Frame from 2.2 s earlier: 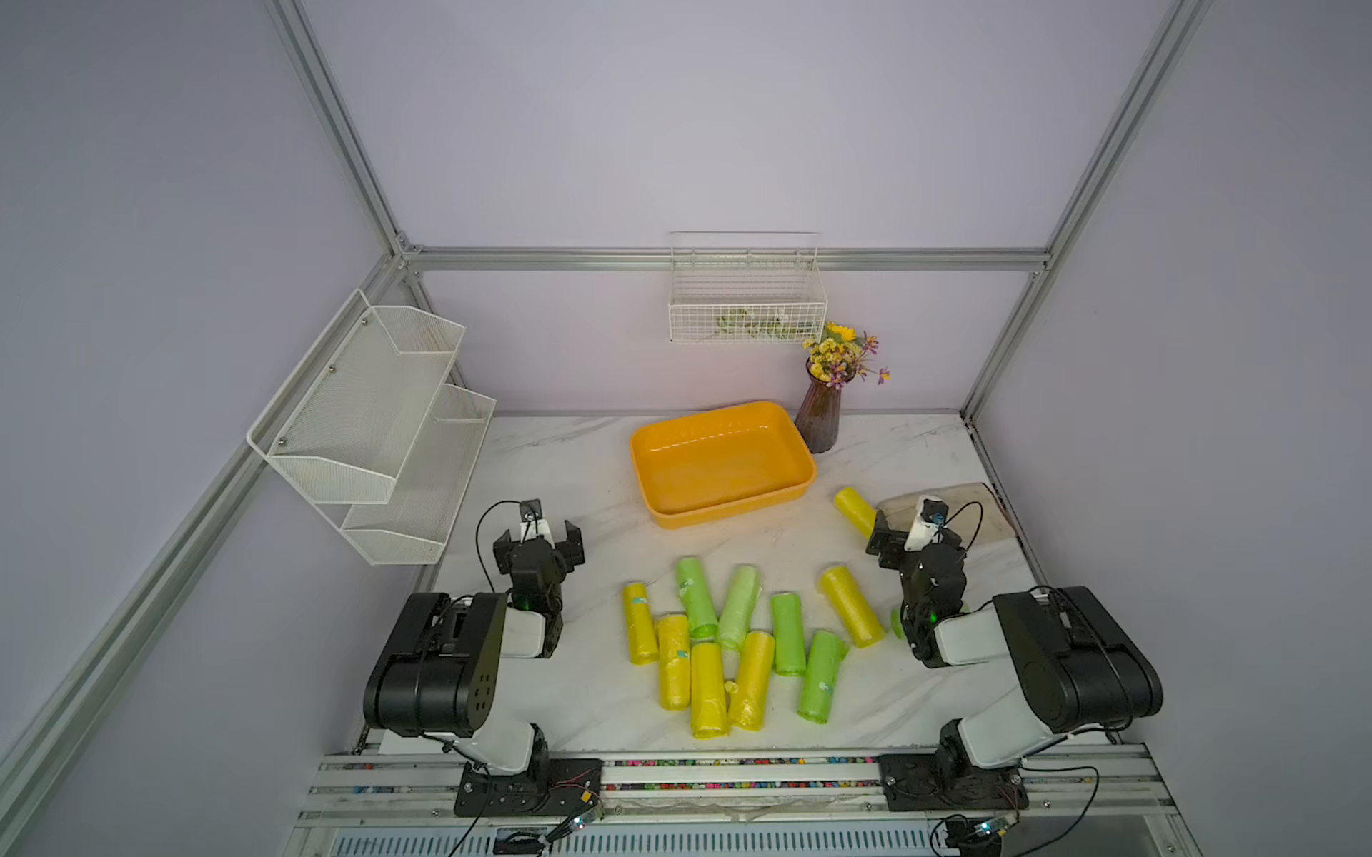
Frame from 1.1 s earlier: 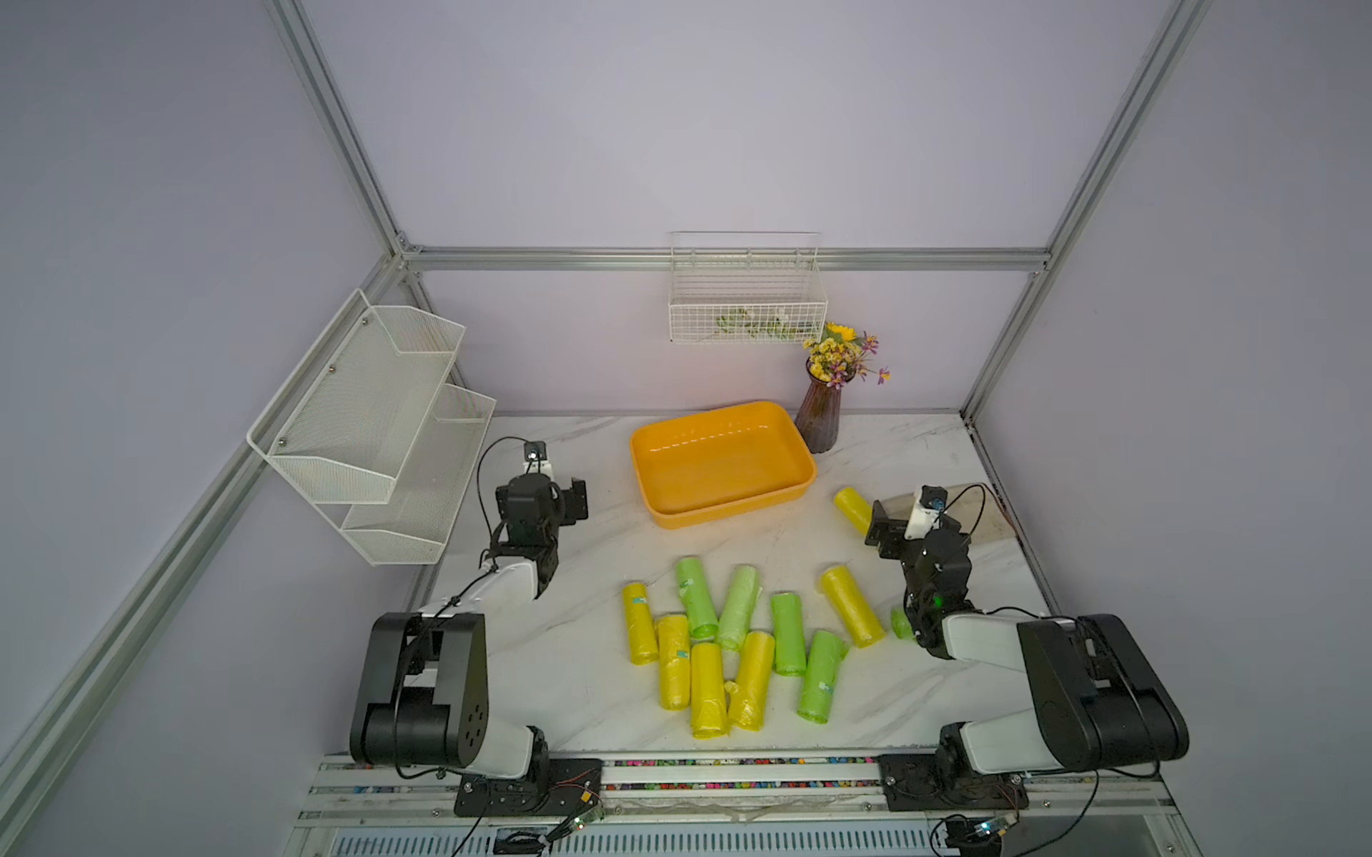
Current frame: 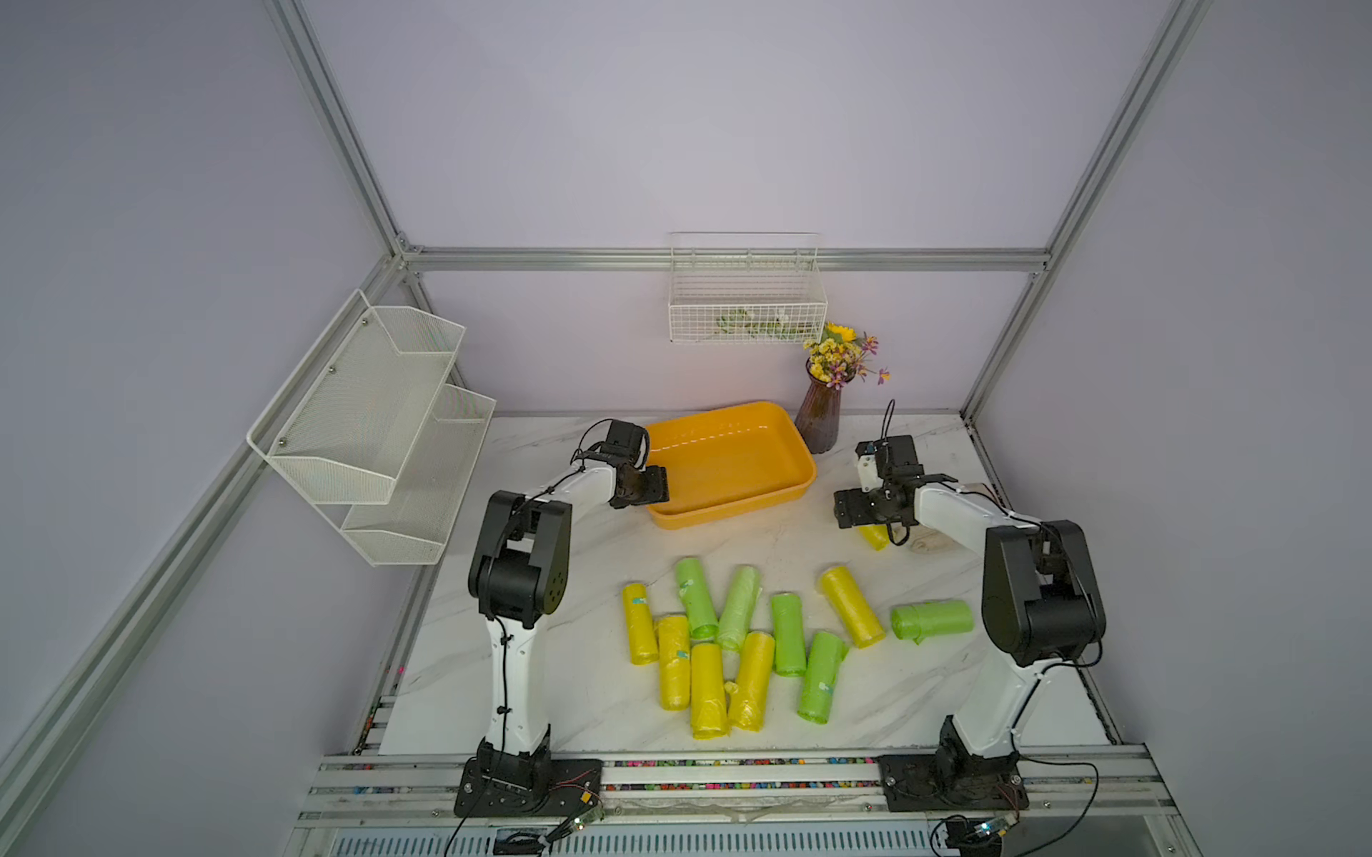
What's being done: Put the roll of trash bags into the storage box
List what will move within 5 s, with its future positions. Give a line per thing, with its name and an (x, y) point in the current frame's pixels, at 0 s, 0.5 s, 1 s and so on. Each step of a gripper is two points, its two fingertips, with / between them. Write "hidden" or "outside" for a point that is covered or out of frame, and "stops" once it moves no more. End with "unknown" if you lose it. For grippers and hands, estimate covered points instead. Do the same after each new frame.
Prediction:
orange storage box: (722, 463) (725, 483) (725, 497) stops
yellow trash bag roll: (862, 516) (859, 516) (856, 518) (817, 514) (752, 505) (688, 497) (669, 505) (658, 508) stops
robot's left gripper: (638, 496)/(668, 491) (639, 509)/(650, 509) (628, 517)/(653, 519) (613, 513)/(658, 514) (601, 488)/(649, 484) (595, 505)/(643, 494) (597, 507)/(644, 496) (598, 508)/(646, 497) (594, 512)/(643, 501) (598, 559)/(647, 548) (617, 614)/(663, 602)
robot's right gripper: (834, 512)/(876, 507) (832, 520)/(868, 512) (840, 527)/(864, 521) (837, 523)/(856, 520) (767, 471)/(782, 471) (674, 502)/(687, 506) (646, 509)/(658, 515) (644, 509)/(662, 518) (641, 507)/(665, 516) (672, 467)/(698, 471) (739, 478)/(768, 479)

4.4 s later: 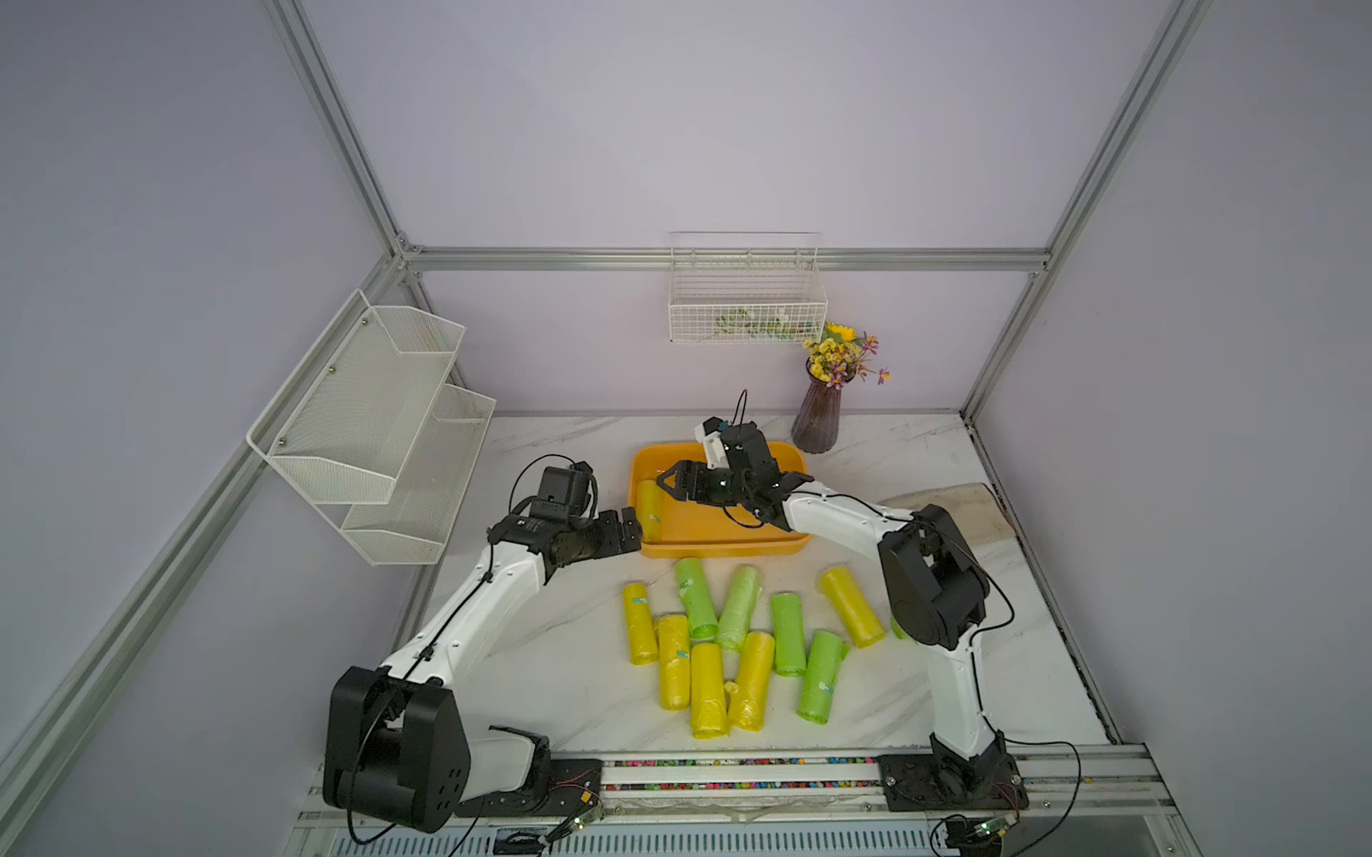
yellow trash bag roll: (639, 621) (639, 621) (639, 621) (638, 621) (638, 605) (653, 536) (664, 495) stops
robot's left gripper: (591, 543)/(641, 531) (615, 610)/(663, 598) (623, 629)/(657, 619) (632, 627)/(652, 621) (629, 613)/(649, 609) (645, 520)/(665, 518) (665, 484)/(683, 485) (669, 488)/(686, 489) (668, 496)/(685, 496) (666, 504)/(683, 503) (657, 506)/(687, 505)
robot's right gripper: (658, 480)/(683, 486) (731, 468)/(760, 469) (764, 494)/(794, 497) (776, 495)/(806, 500) (781, 502)/(811, 507) (786, 502)/(815, 507) (791, 503)/(821, 508) (795, 521)/(825, 527) (801, 528)/(831, 533) (793, 541)/(823, 542) (793, 546)/(823, 547)

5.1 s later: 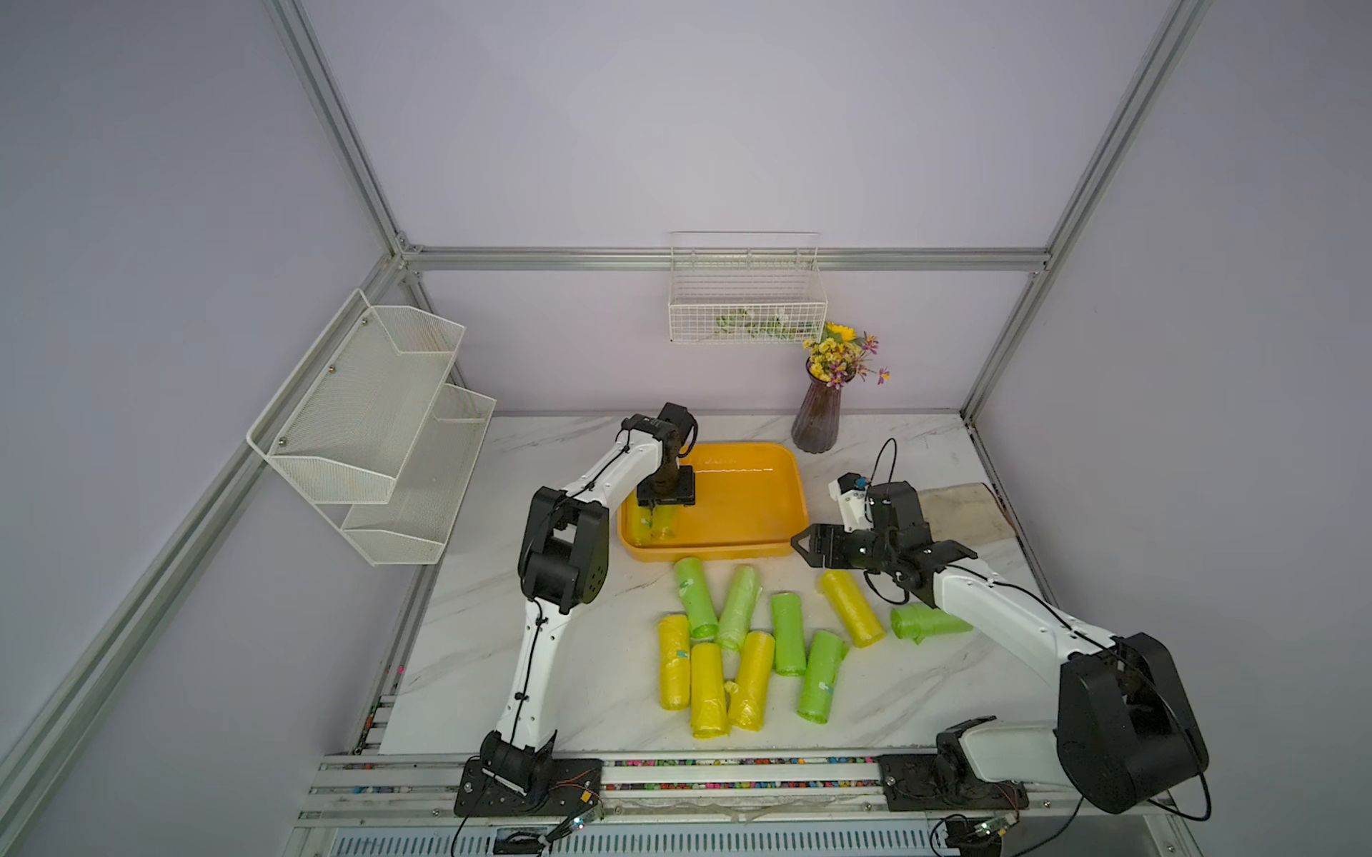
yellow trash bag roll: (851, 606) (851, 606) (851, 606) (851, 606) (851, 606) (851, 606) (851, 606) (851, 606) (853, 591) (852, 576) (852, 560)
robot's left gripper: (657, 505)/(687, 504) (676, 460)/(691, 459) (681, 479)/(693, 478) (679, 500)/(691, 500) (676, 473)/(694, 473) (637, 475)/(670, 473) (602, 475)/(641, 468) (601, 481)/(642, 473) stops
robot's right gripper: (793, 542)/(823, 543) (794, 534)/(824, 537) (797, 531)/(828, 534) (797, 531)/(828, 536) (808, 524)/(842, 527) (839, 546)/(881, 541) (832, 580)/(869, 569) (823, 590)/(854, 578) (831, 576)/(853, 570) (830, 536)/(857, 532) (831, 558)/(865, 554)

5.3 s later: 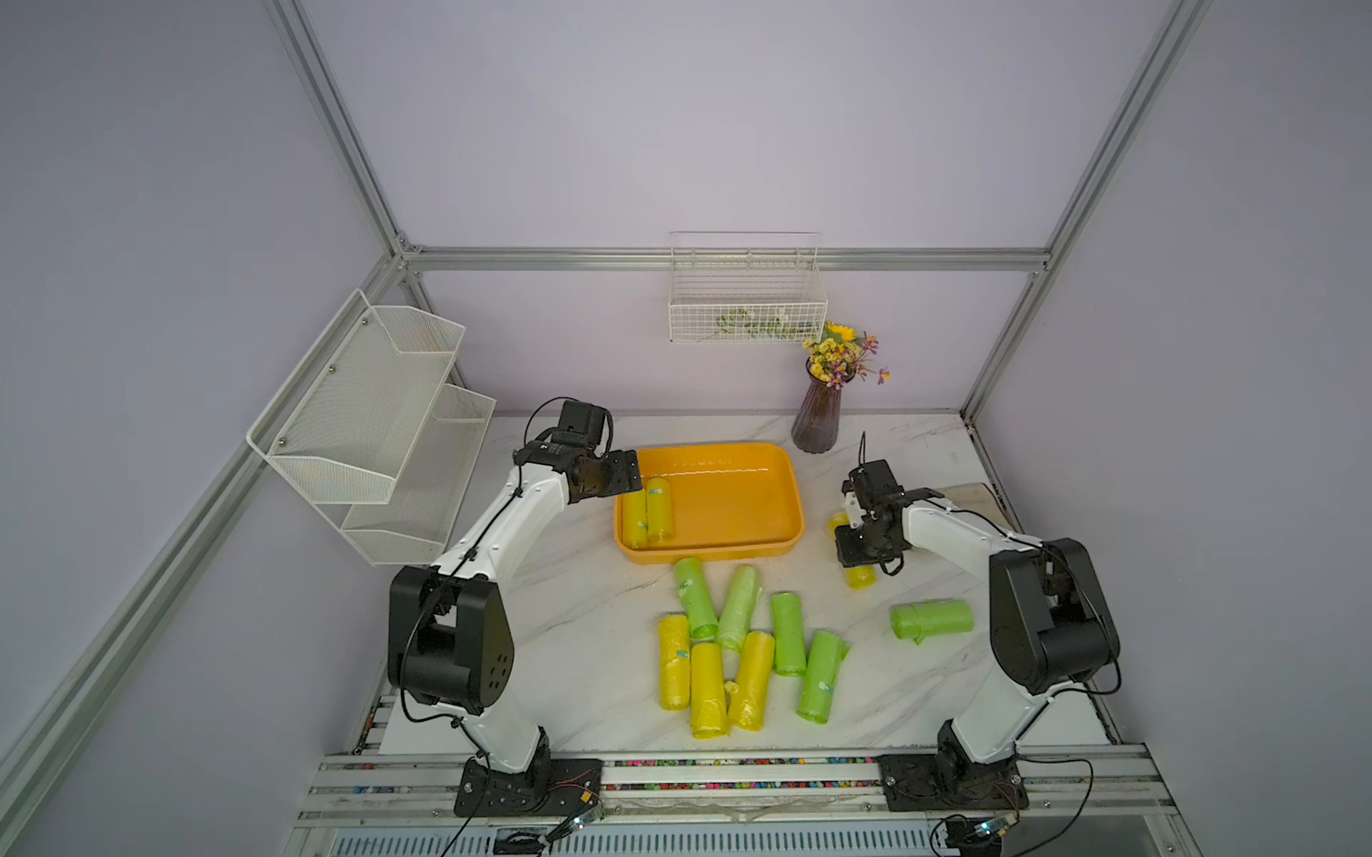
yellow trash bag roll: (851, 551) (792, 532) (734, 513) (675, 495) (678, 500) stops
robot's left gripper: (593, 485)/(637, 476) (593, 487)/(638, 477) (595, 499)/(641, 488) (595, 502)/(641, 492) (595, 507)/(642, 496) (599, 506)/(646, 494) (599, 506)/(647, 494) (601, 526)/(649, 515) (639, 584)/(684, 585) (652, 624)/(692, 627) (657, 647)/(686, 647)
robot's right gripper: (841, 557)/(861, 554) (781, 476)/(797, 476) (677, 489)/(690, 491) (663, 501)/(676, 505) (666, 510)/(683, 516) (669, 513)/(693, 519) (669, 508)/(696, 511) (685, 497)/(712, 498) (735, 533)/(765, 532) (759, 521)/(787, 525) (783, 500)/(813, 505)

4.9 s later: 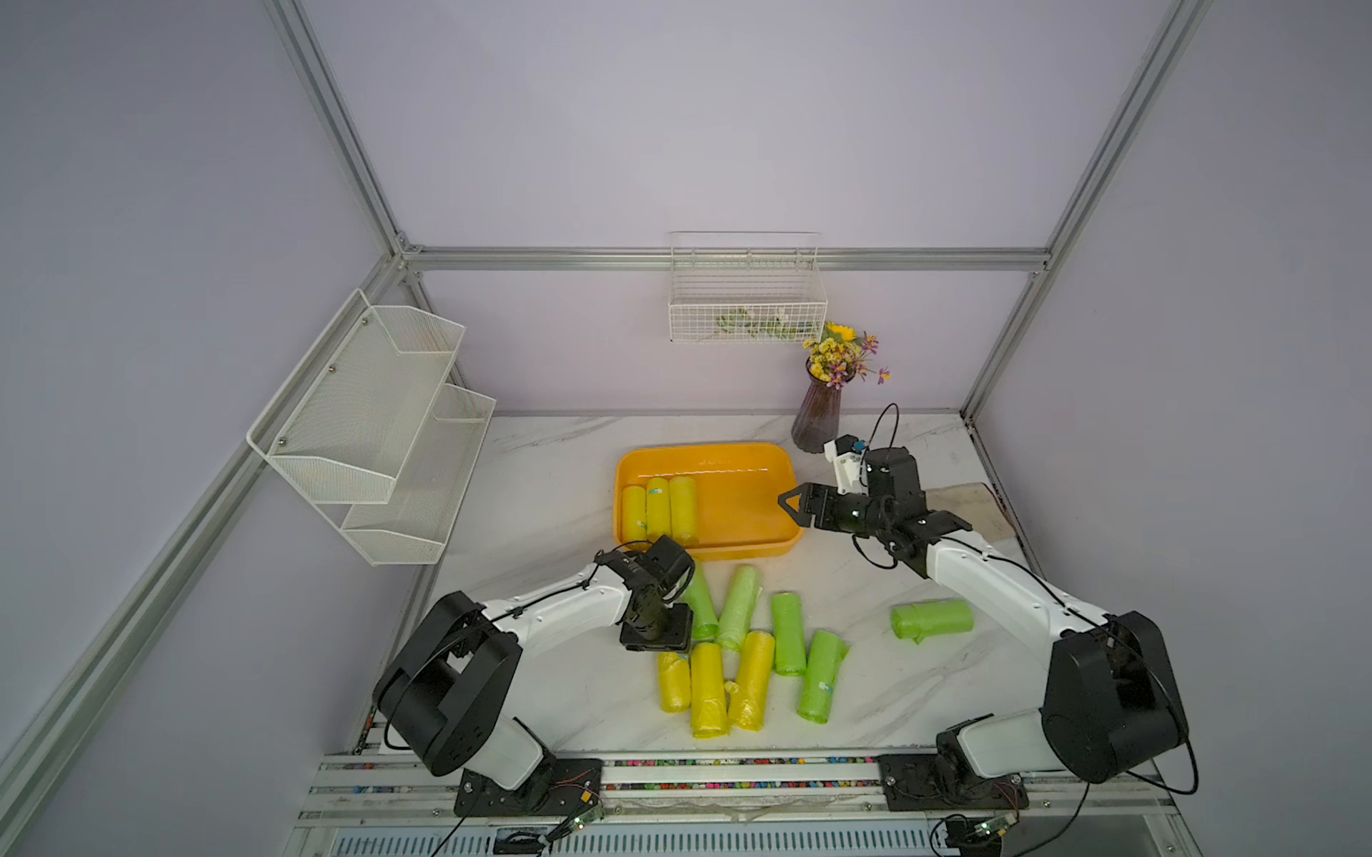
yellow trash bag roll: (673, 664) (650, 648) (641, 645) (641, 645) (667, 602) (698, 538) (718, 502) stops
robot's left gripper: (656, 647)/(688, 648) (635, 633)/(663, 633) (623, 632)/(667, 632) (627, 646)/(659, 647) (659, 602)/(679, 603) (706, 500)/(724, 502) (718, 501)/(735, 501) (715, 513)/(733, 513) (705, 510)/(727, 508) (702, 508)/(732, 505) (694, 490)/(729, 486)

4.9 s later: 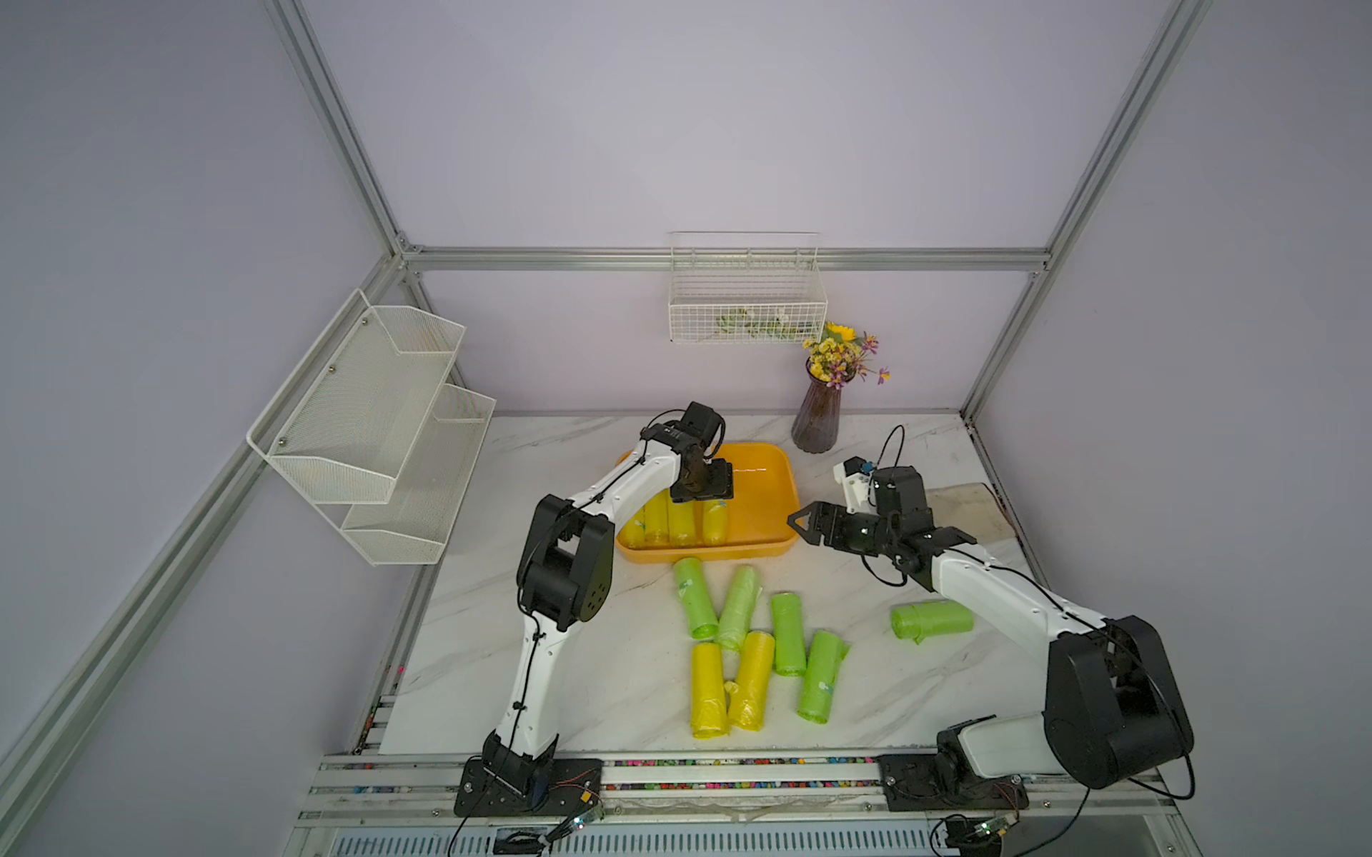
robot's left gripper: (697, 495)/(730, 492) (684, 478)/(732, 473) (667, 454)/(717, 447) (646, 462)/(695, 451) (632, 476)/(682, 466) (621, 483)/(671, 472) stops
robot's right gripper: (790, 520)/(818, 527) (787, 509)/(816, 517) (769, 491)/(796, 497) (731, 485)/(757, 488) (716, 495)/(737, 497) (702, 505)/(717, 506) (699, 507)/(713, 508) (702, 486)/(721, 486) (741, 593)/(769, 585) (742, 676)/(777, 663) (739, 680)/(773, 670)

